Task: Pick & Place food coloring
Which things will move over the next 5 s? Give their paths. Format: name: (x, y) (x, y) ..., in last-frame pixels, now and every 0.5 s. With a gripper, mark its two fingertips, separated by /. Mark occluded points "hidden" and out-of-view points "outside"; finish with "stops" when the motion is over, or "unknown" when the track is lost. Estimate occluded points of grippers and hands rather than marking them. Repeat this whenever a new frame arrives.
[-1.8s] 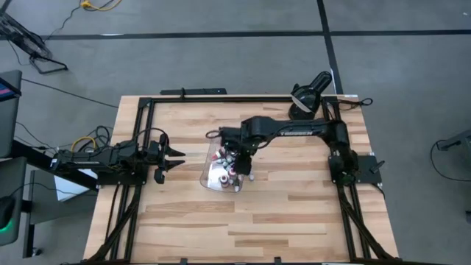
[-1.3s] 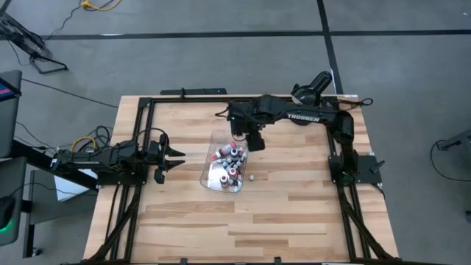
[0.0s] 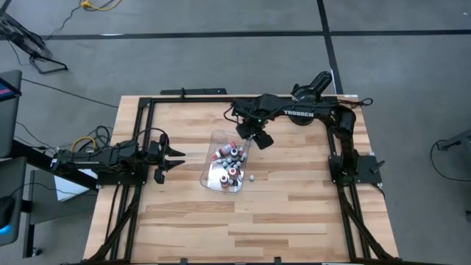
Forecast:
green-capped food coloring bottle: hidden hidden hidden hidden hidden (243, 169) (224, 163) (218, 156) (216, 162) hidden hidden
robot's right gripper: (253, 139)/(249, 131) (251, 139)/(247, 132) (249, 139)/(246, 135) (258, 141)/(257, 136) (263, 161)/(262, 158) (247, 165)/(246, 161) (229, 163)/(227, 158) (222, 154)/(222, 149) (222, 163)/(222, 158) (223, 167)/(223, 162) (223, 164)/(223, 158)

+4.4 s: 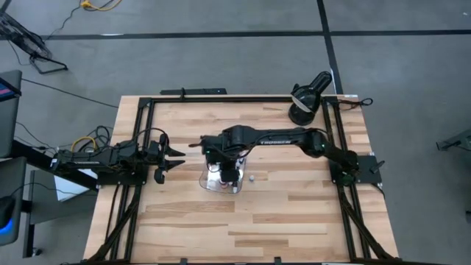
robot's right gripper: (223, 166)/(223, 162) (224, 163)/(223, 159) (224, 168)/(223, 159) (225, 161)/(224, 153) (245, 157)/(246, 148) (249, 160)/(250, 152) (262, 167)/(265, 159) (261, 177)/(261, 169) (254, 183)/(252, 172) (251, 181)/(250, 174) (252, 178)/(252, 177)

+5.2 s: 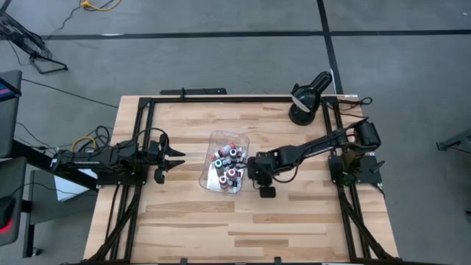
small blue food coloring bottle: hidden (254, 183) (238, 158) (241, 152) hidden hidden hidden hidden (241, 170) stops
robot's right gripper: (256, 181)/(256, 179) (255, 184)/(254, 182) (235, 157)/(236, 156) (240, 156)/(240, 154) (237, 160)/(237, 159) (240, 164)/(239, 162) (240, 168)/(239, 165) (240, 170)/(239, 165) (239, 164)/(238, 158) (258, 154)/(259, 149) (275, 170)/(274, 165)

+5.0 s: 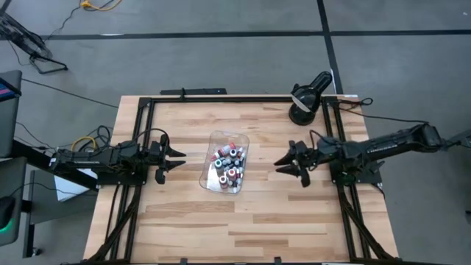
robot's right gripper: (275, 170)/(274, 165) (285, 169)/(282, 163) (291, 164)/(289, 158) (295, 161)/(294, 155) (296, 164)/(294, 158) stops

